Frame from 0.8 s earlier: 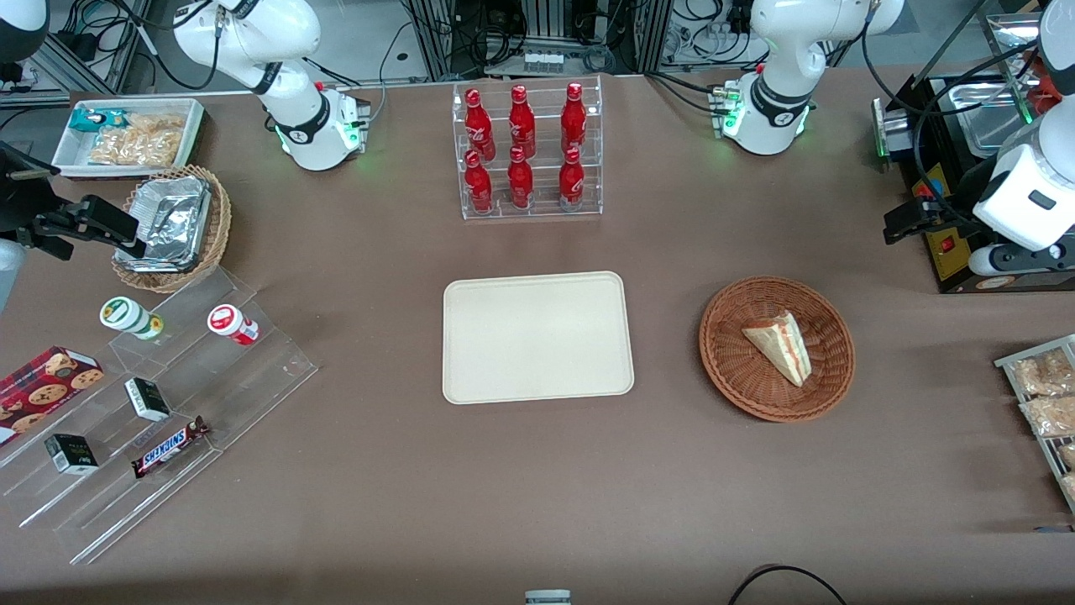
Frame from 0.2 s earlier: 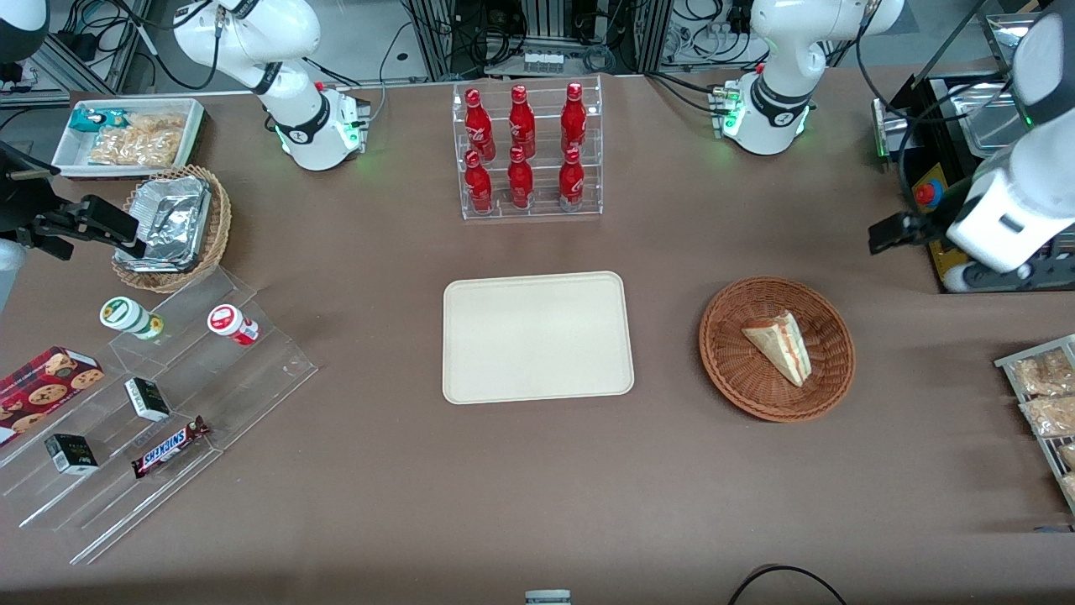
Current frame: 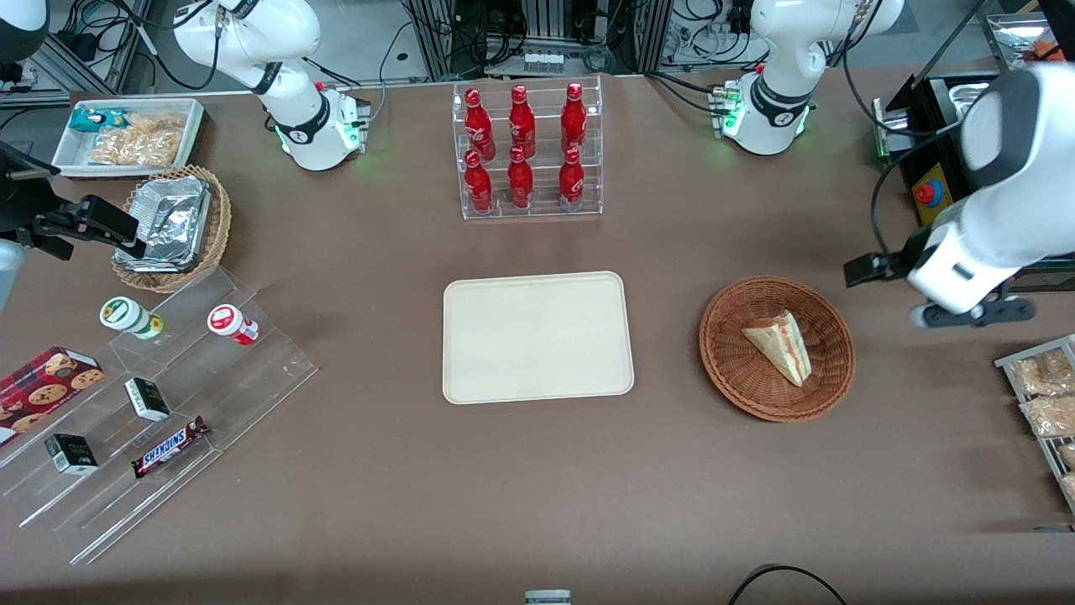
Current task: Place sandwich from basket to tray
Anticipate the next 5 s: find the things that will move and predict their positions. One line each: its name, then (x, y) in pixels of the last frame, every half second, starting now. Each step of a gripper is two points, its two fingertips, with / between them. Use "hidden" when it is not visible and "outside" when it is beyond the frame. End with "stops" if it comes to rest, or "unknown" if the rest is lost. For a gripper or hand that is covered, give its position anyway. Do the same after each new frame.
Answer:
triangular sandwich: (779, 346) (779, 346) (779, 346) (779, 346) (781, 346) (764, 347) (698, 350) (632, 353) (583, 352) (555, 346) (538, 341)
gripper: (851, 280)/(911, 274) (816, 311)/(868, 304) (784, 329)/(824, 307) (774, 345)/(804, 316) (763, 346)/(782, 326) (776, 325)/(787, 322) (721, 320)/(729, 320) (634, 329)/(642, 328) (566, 331)/(573, 329) (540, 326)/(547, 325) (531, 316)/(538, 315)

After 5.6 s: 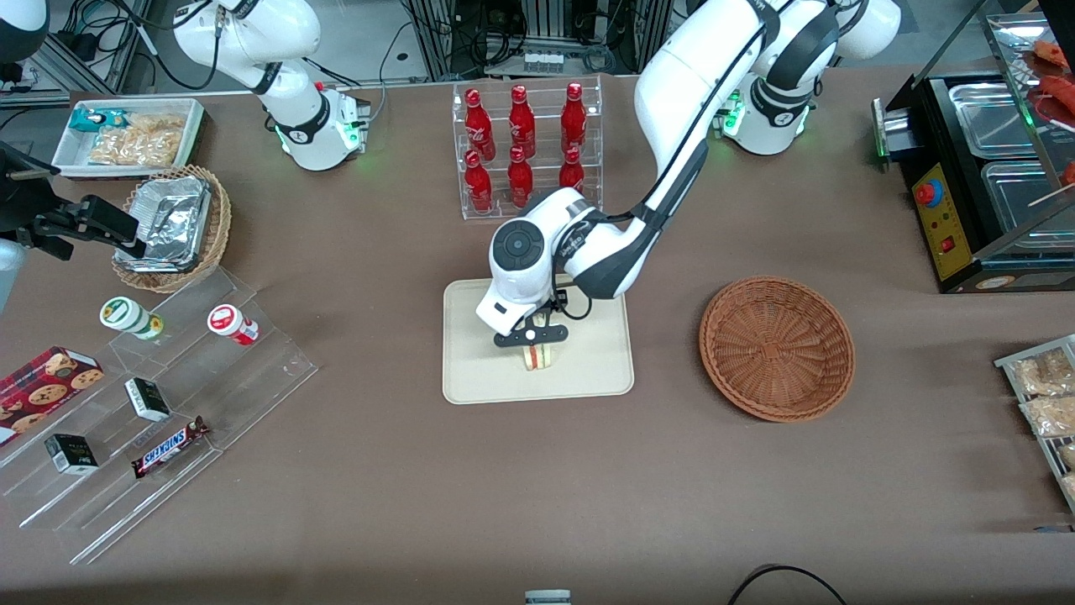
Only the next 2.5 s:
gripper: (515, 318)/(545, 314) (509, 305)/(558, 299) (578, 293)/(631, 279) (679, 277)/(738, 269) (791, 243)/(855, 240) (843, 223)/(909, 221)

